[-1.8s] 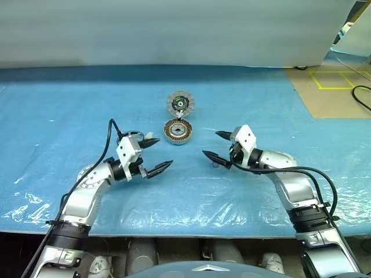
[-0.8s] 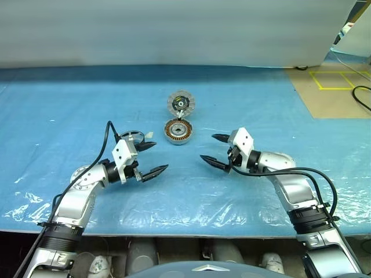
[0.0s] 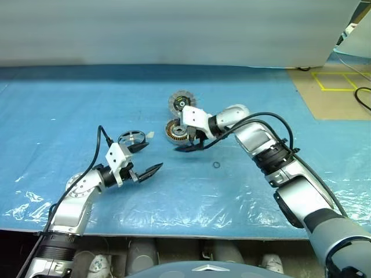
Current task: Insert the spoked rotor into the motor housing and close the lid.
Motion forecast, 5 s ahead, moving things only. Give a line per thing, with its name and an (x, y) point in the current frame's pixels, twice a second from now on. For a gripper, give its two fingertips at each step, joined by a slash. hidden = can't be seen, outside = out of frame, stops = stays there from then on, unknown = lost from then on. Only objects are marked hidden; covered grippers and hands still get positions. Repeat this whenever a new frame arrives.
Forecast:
motor housing with copper coils: (179, 131) (177, 128) (176, 127) (175, 129) (173, 141) (170, 152) stops
round motor lid with circuit board: (182, 104) (181, 99) (180, 98) (179, 101) (174, 111) (170, 122) (174, 124) stops
left gripper: (150, 143)/(163, 163) (147, 146)/(162, 165) (148, 145)/(163, 164) (148, 144)/(164, 163) (149, 145)/(164, 164) (149, 146)/(164, 165) (153, 145)/(166, 166) (155, 146)/(166, 168) (155, 147)/(166, 169) (154, 147)/(165, 170) (148, 149)/(161, 171)
right gripper: (174, 123)/(173, 149) (173, 122)/(173, 149) (173, 121)/(172, 146) (174, 123)/(173, 145) (172, 134)/(172, 159) (170, 145)/(170, 173) (184, 139)/(181, 164) (209, 142)/(201, 162) (218, 152)/(209, 170) (214, 142)/(205, 160) (183, 145)/(184, 170)

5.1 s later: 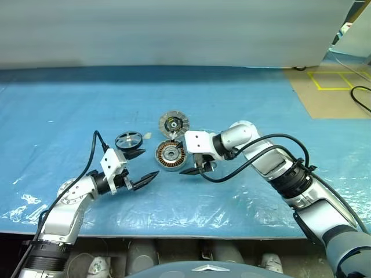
left gripper: (146, 150)/(159, 171) (144, 148)/(159, 169) (156, 143)/(168, 166) (158, 145)/(169, 167) (154, 157)/(166, 179) stops
right gripper: (176, 147)/(179, 173) (165, 139)/(166, 169) (219, 142)/(209, 162) (219, 153)/(208, 172) (218, 157)/(208, 176) (216, 160)/(209, 172) (217, 159)/(213, 168) (221, 158)/(215, 169) (222, 158)/(215, 170) (219, 160)/(212, 173) (215, 163)/(211, 170)

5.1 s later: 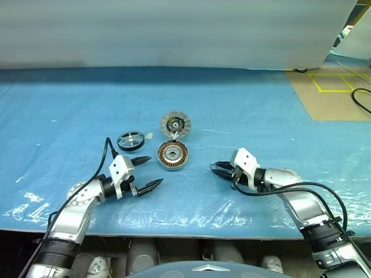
small dark metal ring: (213, 167) (188, 128) (170, 144) (170, 152) stops
right gripper: (214, 163)/(211, 170) (190, 124)/(187, 132) (170, 140)/(168, 148) (172, 148)/(169, 155) (170, 149)/(168, 157) (172, 149)/(169, 155) (170, 148)/(168, 155) (173, 144)/(168, 153) (172, 146)/(168, 154) (170, 145)/(166, 153) (167, 136)/(162, 148)

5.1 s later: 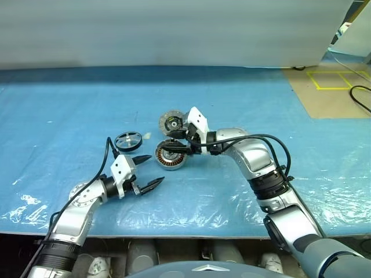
round motor lid with circuit board: (173, 124) (173, 124) (173, 124) (174, 124) (174, 124) (174, 124) (174, 124) (174, 124) (178, 124) (180, 124) (181, 124)
left gripper: (152, 156)/(165, 177) (154, 156)/(166, 177) (154, 156)/(166, 177) (155, 152)/(168, 173) (155, 154)/(167, 175) (155, 155)/(167, 175) (143, 142)/(157, 161) (126, 115)/(137, 134) (127, 115)/(131, 134) (131, 118)/(132, 137) (131, 122)/(131, 139)
right gripper: (166, 134)/(161, 147) (169, 144)/(168, 147) (166, 148)/(165, 149) (168, 150)/(166, 152) (169, 151)/(168, 152) (169, 149)/(168, 152) (177, 137)/(176, 139) (179, 138)/(178, 140) (178, 141)/(177, 143) (177, 145)/(177, 147) (175, 148)/(174, 150)

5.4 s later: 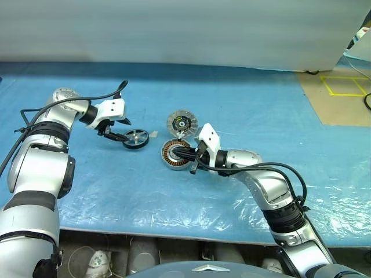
spoked rotor: (136, 139) (136, 139) (135, 139) (136, 137) (141, 131) (146, 125) (166, 133) (172, 144) (172, 144) (172, 144) (176, 150)
left gripper: (132, 125)/(130, 140) (136, 125)/(135, 142) (136, 130)/(134, 144) (140, 129)/(135, 142) (143, 124)/(139, 135) (147, 118)/(143, 129) (165, 126)/(162, 137) (171, 136)/(168, 148) (172, 137)/(168, 148) (171, 137)/(168, 149) (171, 133)/(170, 151)
right gripper: (173, 150)/(172, 152) (174, 151)/(173, 153) (174, 151)/(174, 153) (178, 150)/(178, 152) (186, 150)/(185, 151) (194, 149)/(193, 151) (199, 146)/(199, 148) stops

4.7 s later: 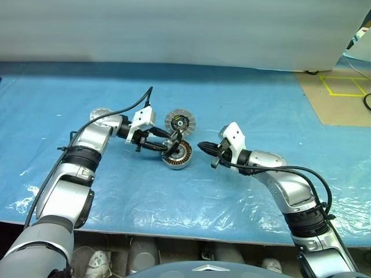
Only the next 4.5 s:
round motor lid with circuit board: (180, 123) (182, 124) (180, 124) (180, 124) (180, 124) (179, 124) (177, 124) (175, 124) (173, 130) (171, 137)
spoked rotor: (172, 144) (178, 152) (176, 152) (176, 152) (176, 152) (175, 153) (174, 153) stops
left gripper: (171, 137)/(168, 149) (170, 127)/(170, 147) (165, 137)/(165, 142) (171, 144)/(170, 147) (179, 148)/(178, 150) (182, 144)/(181, 147) (161, 132)/(161, 134) (158, 136)/(158, 138) (152, 136)/(153, 138) (145, 135)/(146, 136)
right gripper: (198, 144)/(197, 146) (198, 141)/(197, 142) (181, 134)/(180, 136) (184, 132)/(184, 133) (192, 130)/(192, 132) (191, 129)/(191, 131) (199, 124)/(199, 126) (185, 117)/(185, 118) (179, 114)/(179, 116) (177, 113)/(177, 114)

